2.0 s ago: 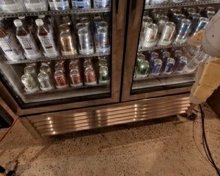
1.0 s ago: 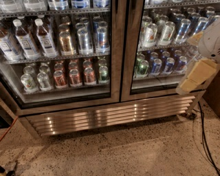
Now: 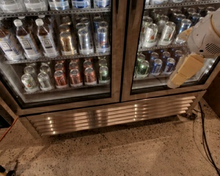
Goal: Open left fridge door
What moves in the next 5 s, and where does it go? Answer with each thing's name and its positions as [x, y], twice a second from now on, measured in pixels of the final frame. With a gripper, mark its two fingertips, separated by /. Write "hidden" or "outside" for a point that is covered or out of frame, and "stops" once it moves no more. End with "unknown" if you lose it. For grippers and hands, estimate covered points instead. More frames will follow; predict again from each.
robot gripper with yellow fingers: [170, 86]/[179, 36] [161, 77]/[167, 31] [151, 69]/[155, 27] [142, 62]/[146, 22] [136, 57]/[142, 17] [129, 50]/[134, 11] [124, 48]/[129, 9] [120, 45]/[124, 7] [119, 43]/[124, 8] [117, 35]/[123, 9] [118, 29]/[123, 10]

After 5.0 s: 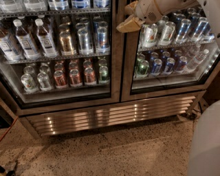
robot gripper with yellow fingers: [118, 29]/[123, 10] [118, 30]/[123, 10] [118, 34]/[123, 10] [118, 29]/[123, 10] [118, 30]/[124, 10] [118, 33]/[124, 10] [119, 34]/[123, 10] [119, 29]/[123, 9] [119, 28]/[123, 9] [119, 30]/[123, 8] [119, 31]/[123, 8]

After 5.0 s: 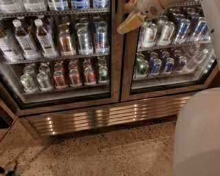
robot gripper with yellow fingers: [119, 31]/[123, 8] [119, 33]/[123, 8] [119, 34]/[123, 8] [119, 33]/[123, 7] [118, 27]/[123, 7] [117, 20]/[123, 7] [117, 18]/[123, 7] [117, 18]/[124, 7] [119, 18]/[125, 5] [121, 18]/[127, 5] [123, 15]/[128, 5]

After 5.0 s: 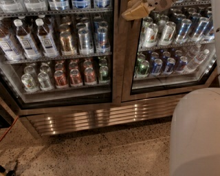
steel-framed glass fridge door: [63, 55] [64, 56] [64, 56] [64, 57] [64, 57] [64, 58] [65, 58] [65, 59] stops
robot gripper with yellow fingers: [123, 15]/[128, 5] [123, 16]/[128, 6] [122, 17]/[128, 7] [122, 18]/[127, 8] [122, 20]/[127, 10] [122, 22]/[127, 12] [121, 24]/[127, 14] [121, 24]/[127, 14] [121, 25]/[127, 15] [121, 28]/[127, 19] [121, 29]/[127, 19]

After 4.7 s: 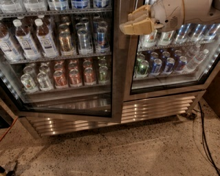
steel-framed glass fridge door: [65, 60] [65, 60] [65, 61] [65, 61] [65, 61] [64, 59] [64, 58] [65, 60] [65, 63] [66, 65] [66, 66]
robot gripper with yellow fingers: [121, 28]/[127, 19] [122, 29]/[127, 20] [122, 31]/[126, 21] [122, 34]/[126, 22] [122, 36]/[126, 23] [148, 30]/[152, 21] [174, 25]/[179, 20] [189, 20]/[192, 15] [203, 14]/[206, 10] [206, 13]/[208, 9] [186, 19]/[188, 14]

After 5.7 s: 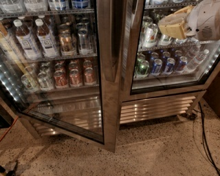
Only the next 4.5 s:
steel-framed glass fridge door: [66, 68] [66, 68] [66, 68] [66, 68] [66, 68] [65, 69] [64, 68] [61, 67] [57, 68] [52, 68]
robot gripper with yellow fingers: [159, 26]/[161, 21] [142, 30]/[144, 25] [124, 35]/[126, 30] [112, 38]/[113, 34] [111, 38]/[112, 34] [91, 38]/[92, 34] [84, 34]/[85, 30] [84, 30]/[85, 26] stops

